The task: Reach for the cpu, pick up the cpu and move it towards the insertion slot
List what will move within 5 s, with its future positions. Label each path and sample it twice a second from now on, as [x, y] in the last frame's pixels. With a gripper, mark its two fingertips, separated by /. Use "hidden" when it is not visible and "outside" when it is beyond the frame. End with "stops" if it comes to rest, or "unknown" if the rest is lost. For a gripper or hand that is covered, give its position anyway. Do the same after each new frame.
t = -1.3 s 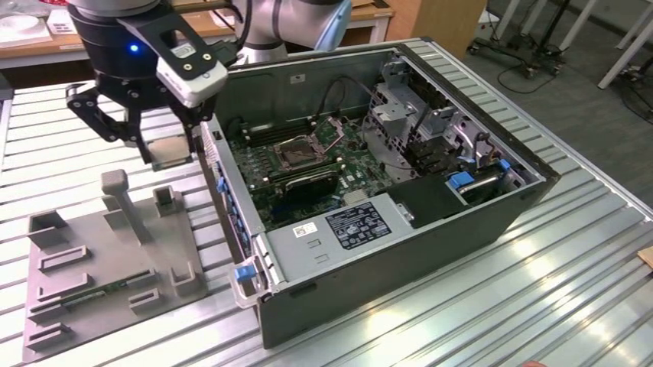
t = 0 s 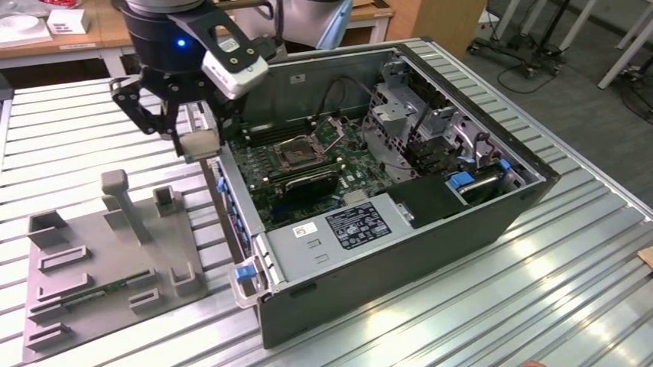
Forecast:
square silver CPU: [201, 145] [213, 142] [224, 139] [236, 137] [244, 134] [254, 132] [264, 130] [275, 128] [286, 126] [296, 124] [302, 123]
gripper: [222, 156]/[188, 166] [234, 153]/[201, 163] [246, 150]/[213, 160] [255, 147]/[223, 157] [263, 145]/[231, 155] [271, 143]/[240, 152] [280, 140]/[250, 149] [289, 138]/[260, 147] [299, 135]/[270, 144] [309, 133]/[281, 141] [316, 131]/[289, 139]

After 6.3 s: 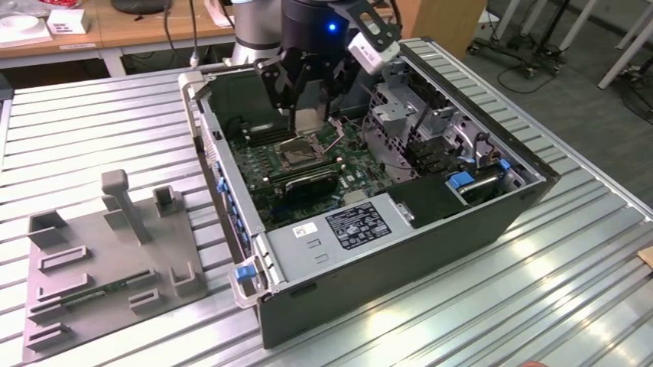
square silver CPU: [309, 120] [313, 119] [316, 118] [319, 117] [323, 115] [322, 114] [320, 112] stops
gripper: [320, 130]/[293, 138] [330, 127]/[303, 135] [337, 126]/[311, 133] [337, 125]/[310, 133] [335, 123]/[309, 131] [333, 121]/[307, 128] [331, 119]/[305, 126] stops

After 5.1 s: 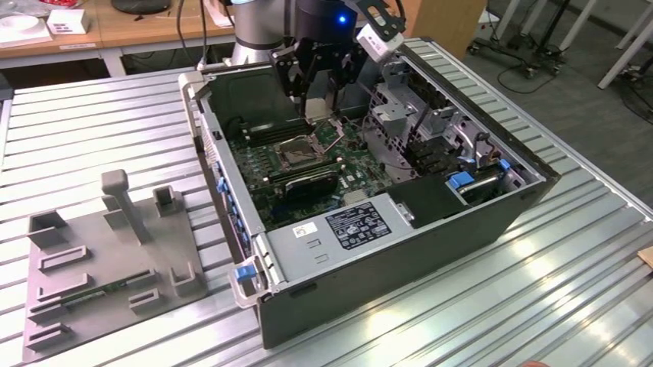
square silver CPU: [317, 109] [316, 108] [315, 106] [314, 104] [313, 104] [311, 104] [310, 102] [308, 101] [307, 99] stops
gripper: [329, 117]/[303, 124] [328, 116]/[302, 123] [325, 113]/[300, 120] [324, 111]/[299, 118] [323, 111]/[298, 118] [323, 111]/[298, 118] [322, 110]/[297, 117] [321, 109]/[296, 115] [319, 106]/[294, 113] [317, 104]/[293, 111] [315, 101]/[291, 107]

